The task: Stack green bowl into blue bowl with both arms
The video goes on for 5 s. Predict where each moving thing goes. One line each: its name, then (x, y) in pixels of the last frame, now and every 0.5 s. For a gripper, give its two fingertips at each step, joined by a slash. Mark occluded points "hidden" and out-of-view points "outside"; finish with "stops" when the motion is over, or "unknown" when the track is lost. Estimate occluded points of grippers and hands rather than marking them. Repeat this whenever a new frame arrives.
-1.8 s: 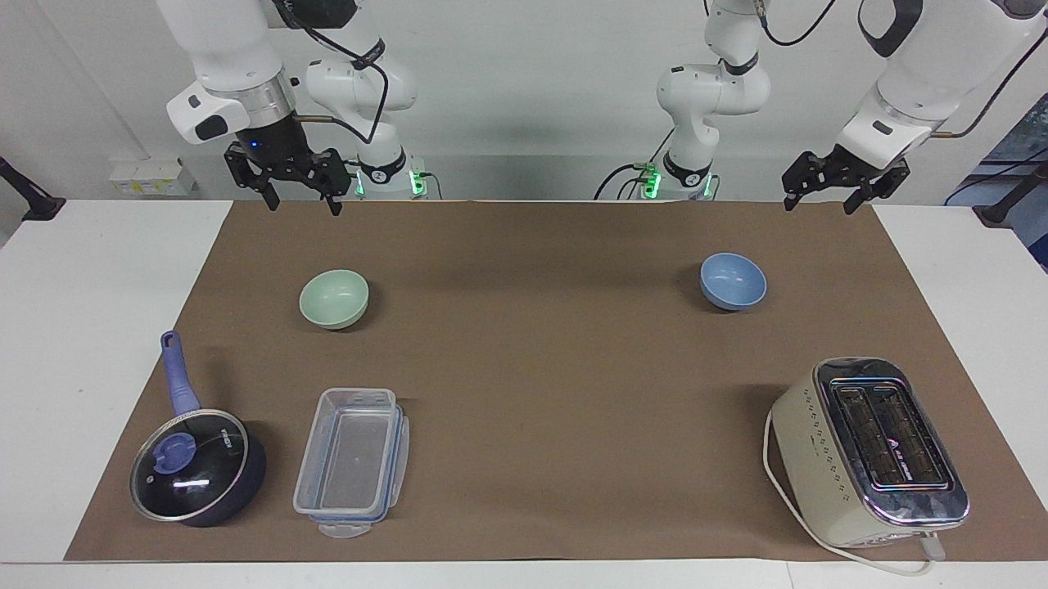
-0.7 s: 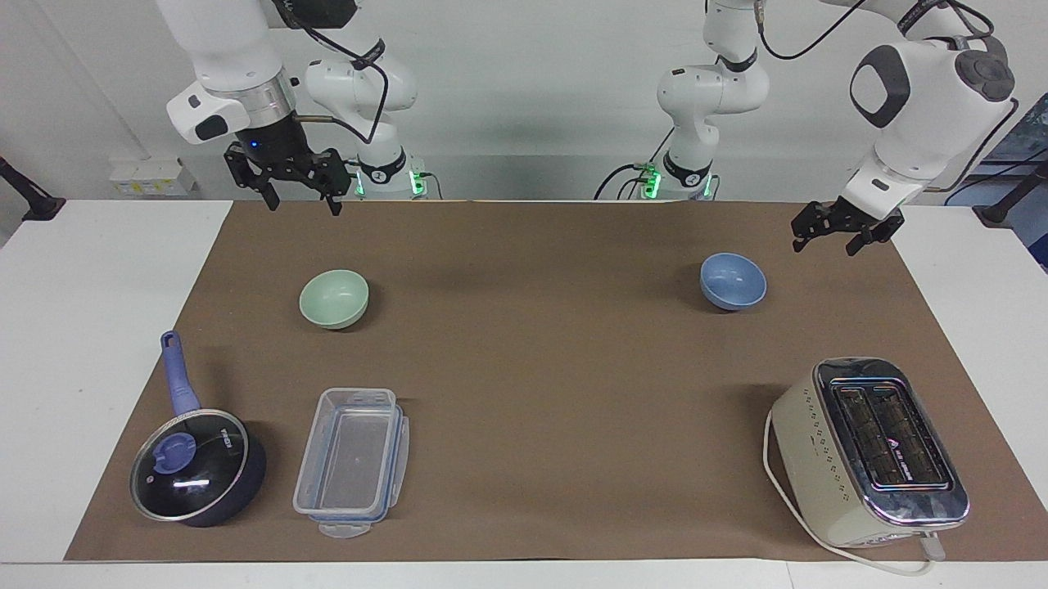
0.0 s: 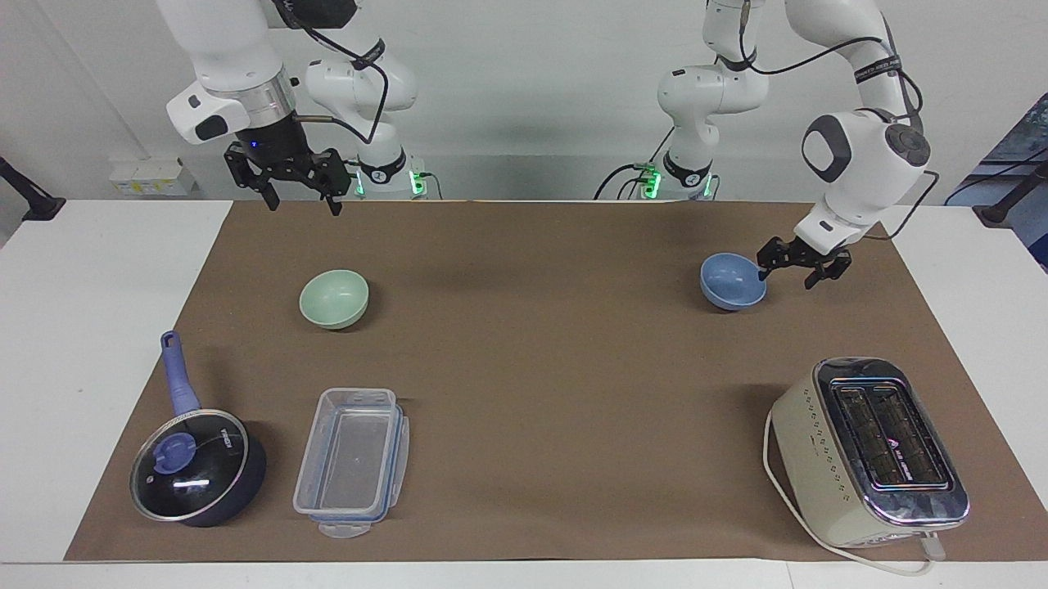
blue bowl: (732, 281) (732, 283) (739, 274) (720, 267) (647, 270) (572, 275) (550, 280) stops
robot's left gripper: (765, 278)/(808, 285) (749, 288)/(768, 291) (767, 286)/(769, 286) (763, 275)/(765, 276) (676, 277)/(677, 277) (589, 282)/(590, 282) (571, 284)/(589, 287) (614, 292)/(656, 296) (721, 280)/(770, 287) (801, 244)/(856, 249) (813, 227)/(868, 232)
robot's right gripper: (277, 206)/(335, 211) (277, 206)/(335, 211) (277, 206)/(335, 211) (277, 206)/(335, 211) (277, 206)/(335, 211) (277, 206)/(335, 211) (277, 206)/(335, 211) (269, 206)/(327, 211) (253, 214)/(308, 222) (283, 275)/(331, 283) (278, 300)/(322, 304)

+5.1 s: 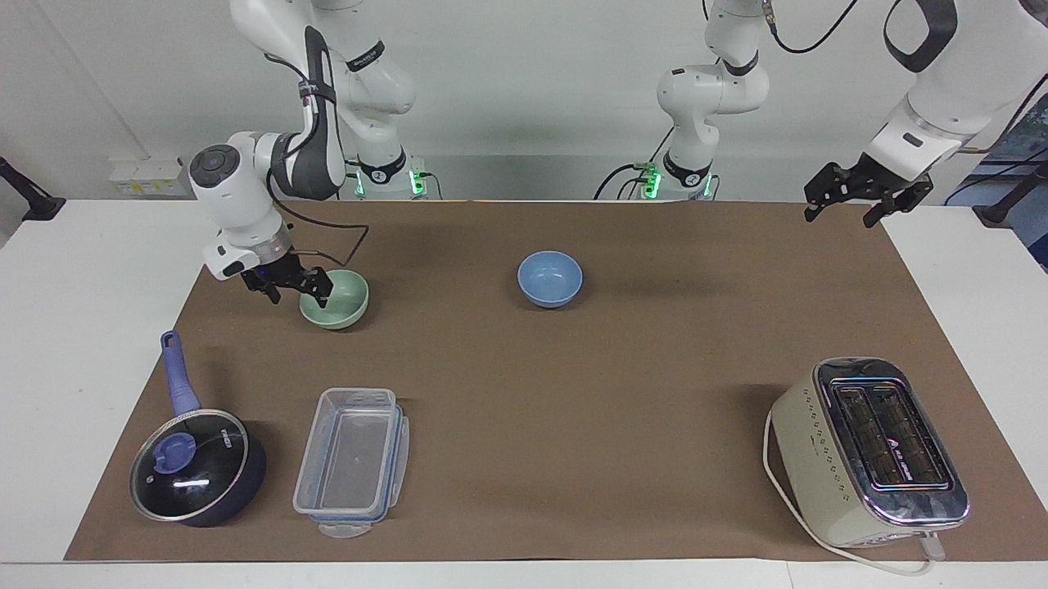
green bowl: (334, 299) (334, 299) (345, 304) (404, 282) (502, 261) (544, 267) (550, 269) stops
robot's left gripper: (812, 218)/(867, 222) (812, 209)/(866, 210) (814, 209)/(868, 210) (815, 209)/(868, 210) (815, 209)/(869, 210) (815, 209)/(869, 210) (815, 209)/(869, 210) (815, 209)/(869, 210) (810, 209)/(864, 210) (788, 210)/(842, 211) (787, 212)/(842, 212)
robot's right gripper: (279, 301)/(322, 305) (293, 302)/(329, 304) (314, 304)/(317, 304) (374, 283)/(376, 283) (472, 260)/(475, 260) (510, 271)/(512, 271) (517, 273)/(519, 272) (507, 277)/(534, 273) (399, 270)/(449, 268) (275, 244)/(332, 250) (250, 209)/(309, 218)

